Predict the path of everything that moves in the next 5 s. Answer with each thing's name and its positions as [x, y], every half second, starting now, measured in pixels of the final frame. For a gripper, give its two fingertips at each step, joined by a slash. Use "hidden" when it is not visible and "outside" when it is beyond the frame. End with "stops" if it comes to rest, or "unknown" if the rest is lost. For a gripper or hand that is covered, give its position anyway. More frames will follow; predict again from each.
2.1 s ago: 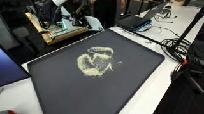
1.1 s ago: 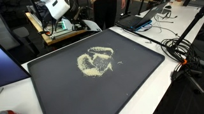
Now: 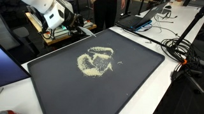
white plastic scraper: [86, 31] [88, 27] [87, 27] [86, 28] [87, 31] [90, 35] [93, 36] [94, 35] [94, 35] [97, 41] [99, 54]
gripper: [85, 34]/[85, 34] [86, 30]/[87, 29] [84, 25]/[85, 24] [84, 28]/[84, 27] [84, 35]/[84, 34] [87, 39]/[87, 39] [90, 39]/[90, 38] [91, 39]/[91, 39] [92, 40]/[92, 39] [95, 45]/[95, 44] [97, 58]/[97, 58]

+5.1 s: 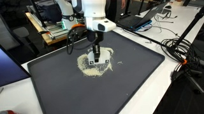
white plastic scraper: [99, 57] [98, 66] [98, 70] [98, 73] [98, 73] [97, 73] [95, 70] [94, 64] [93, 58] [93, 53] [94, 48]
gripper: [96, 62]/[96, 61] [95, 71]/[95, 70] [95, 76]/[95, 75] [95, 77]/[95, 76] [95, 77]/[95, 77] [94, 77]/[94, 76] [93, 74]/[93, 74] [91, 67]/[91, 67] [91, 61]/[91, 61] [91, 56]/[91, 56] [92, 51]/[92, 51]

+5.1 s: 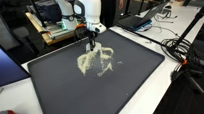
white plastic scraper: [94, 48] [95, 44] [99, 37] [104, 32] [108, 30] [110, 29] [112, 29] [114, 28] [112, 29] [108, 29] [106, 28]
gripper: [92, 51]/[92, 50] [93, 48]/[93, 48] [98, 40]/[97, 40] [103, 35]/[103, 35] [106, 32]/[106, 32] [109, 31]/[109, 31] [111, 31]/[111, 31] [115, 31]/[114, 31] [112, 32]/[112, 32] [105, 32]/[105, 32] [104, 31]/[104, 31]

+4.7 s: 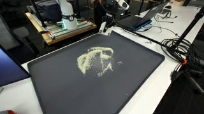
white plastic scraper: [106, 29] [106, 27] [110, 25] [114, 22] [119, 20] [124, 24] [120, 30] [113, 32] [105, 33] [100, 38] [97, 46]
gripper: [104, 32]/[104, 32] [104, 30]/[104, 30] [106, 26]/[106, 26] [113, 25]/[112, 25] [116, 24]/[116, 24] [121, 29]/[120, 29] [117, 36]/[116, 35] [106, 37]/[106, 36] [102, 37]/[102, 36] [101, 35]/[101, 34] [95, 47]/[95, 46]

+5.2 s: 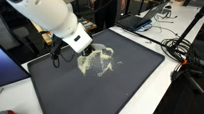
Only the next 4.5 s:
white plastic scraper: [95, 49] [91, 46] [85, 43] [80, 39] [79, 40] [80, 41] [79, 42] [79, 42] [83, 31] [88, 11]
gripper: [93, 50]/[93, 50] [87, 49]/[87, 48] [82, 44]/[82, 43] [75, 42]/[75, 42] [76, 44]/[76, 44] [77, 45]/[77, 45] [75, 46]/[75, 46] [76, 46]/[77, 45] [79, 36]/[80, 36] [85, 16]/[85, 16]

